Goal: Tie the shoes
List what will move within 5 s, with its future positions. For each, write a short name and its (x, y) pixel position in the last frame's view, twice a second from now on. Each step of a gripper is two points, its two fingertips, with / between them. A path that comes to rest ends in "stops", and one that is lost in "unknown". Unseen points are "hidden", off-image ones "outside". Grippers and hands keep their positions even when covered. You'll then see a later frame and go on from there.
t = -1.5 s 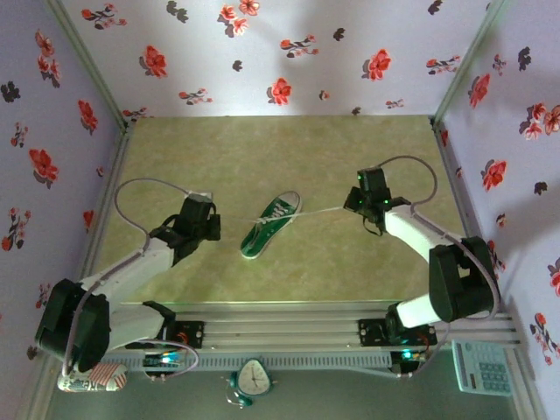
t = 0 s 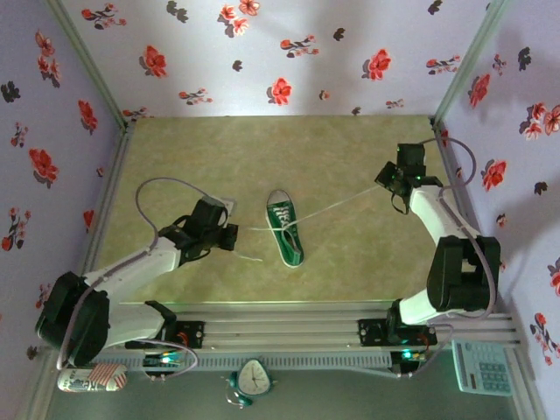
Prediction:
robot's left gripper: (233, 231)/(234, 231) (240, 240)/(243, 241) (243, 223)/(259, 234) (262, 228)/(269, 239) (265, 236)/(271, 246) (267, 239)/(268, 240) (268, 228)/(268, 228) (264, 212)/(265, 212) (267, 209)/(268, 209) stops
robot's right gripper: (389, 178)/(390, 178) (383, 197)/(396, 204) (364, 185)/(394, 193) (353, 190)/(381, 196) (354, 190)/(381, 196) (355, 193)/(379, 198) (332, 213)/(354, 211) (319, 235)/(333, 231) (319, 240)/(329, 238) (327, 239)/(328, 239) (331, 219)/(332, 219)

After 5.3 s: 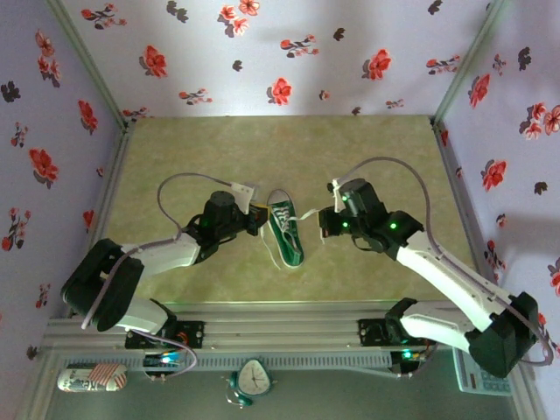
robot's left gripper: (268, 208)/(269, 209) (269, 206)/(270, 207) (269, 207)/(269, 207) (270, 208)/(271, 208) (289, 229)/(289, 230) (302, 249)/(302, 250) (306, 252)/(306, 252) (310, 255)/(310, 256) stops
robot's right gripper: (321, 217)/(321, 217) (280, 236)/(280, 236) (247, 249)/(255, 247) (281, 230)/(293, 227) (323, 189)/(336, 189) (270, 190)/(279, 185) (247, 227)/(252, 218) (250, 247)/(253, 237) (252, 251)/(254, 241) (255, 251)/(257, 242) (252, 250)/(252, 249)

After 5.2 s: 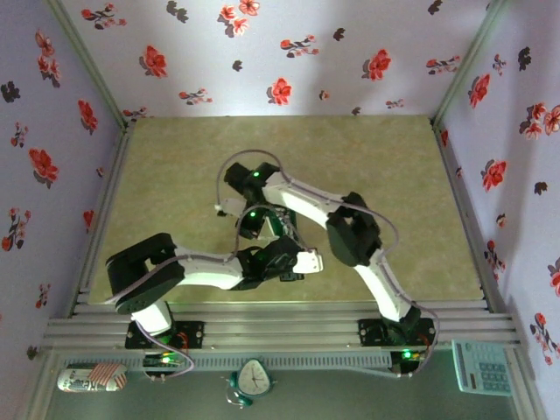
robot's left gripper: (308, 255)/(308, 256) (288, 244)/(288, 245) (285, 235)/(286, 236) (281, 231)/(281, 231) (273, 223)/(274, 223) (277, 219)/(278, 220) stops
robot's right gripper: (246, 237)/(247, 237) (251, 209)/(251, 209) (237, 220)/(237, 220) (240, 222)/(240, 222) (257, 212)/(257, 212) (257, 208)/(257, 208) (256, 206)/(256, 206) (261, 202)/(262, 202) (282, 206)/(283, 206) (304, 221)/(304, 221) (309, 226)/(321, 225)

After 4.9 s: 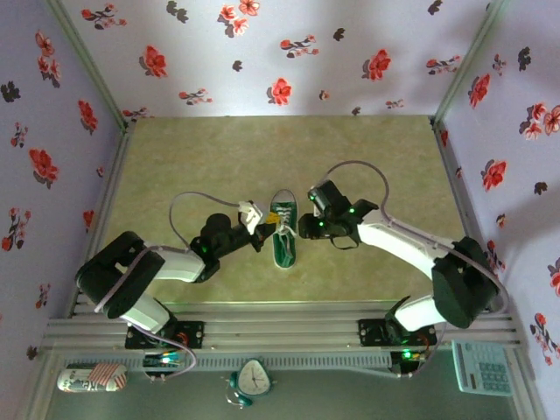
robot's left gripper: (279, 217)/(279, 217) (279, 211)/(279, 211) (280, 209)/(280, 209) (278, 209)/(279, 209) (276, 209)/(276, 209) stops
robot's right gripper: (304, 229)/(315, 228) (310, 223)/(324, 218) (314, 224)/(325, 220) (312, 222)/(320, 219) (314, 226)/(323, 223) (313, 235)/(318, 234) (290, 230)/(299, 228) (292, 234)/(296, 233) (295, 219)/(295, 219) (298, 222)/(306, 221) (312, 234)/(323, 231)

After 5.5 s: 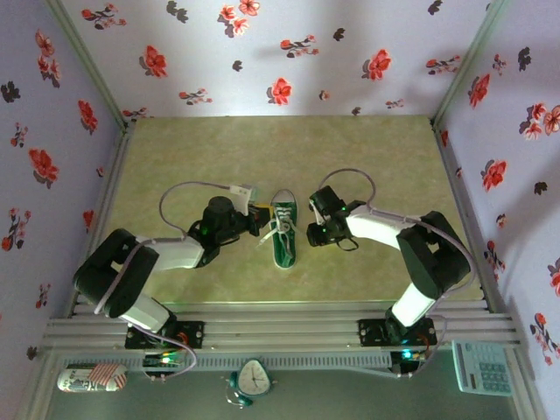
robot's left gripper: (271, 208)/(272, 208) (272, 208)/(273, 208) (273, 209)/(274, 209) (275, 210)/(275, 210) (275, 213)/(276, 213) (277, 218)/(278, 218) (277, 220)/(277, 220) (274, 217)/(274, 217) (270, 215)/(270, 215) (269, 217)/(269, 217) (267, 220)/(268, 220)
robot's right gripper: (313, 240)/(324, 237) (301, 246)/(310, 244) (292, 226)/(298, 227) (285, 223)/(291, 225) (289, 224)/(290, 225) (295, 224)/(296, 224) (299, 224)/(300, 224) (289, 228)/(289, 228) (281, 229)/(282, 229) (286, 227)/(290, 228) (284, 229)/(290, 228)

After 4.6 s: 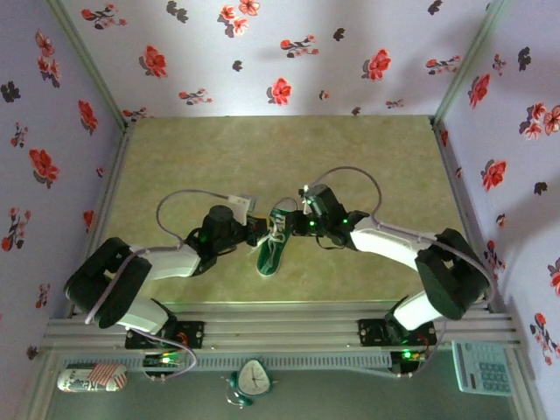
robot's right gripper: (287, 223)/(292, 223) (283, 231)/(289, 230) (280, 233)/(286, 232) (282, 235)/(283, 235) (288, 237)/(289, 237) (291, 238)/(292, 238) (288, 235)/(294, 234) (281, 235)/(289, 234) (278, 234)/(284, 233) (284, 236)/(285, 236) (295, 226)/(302, 225)

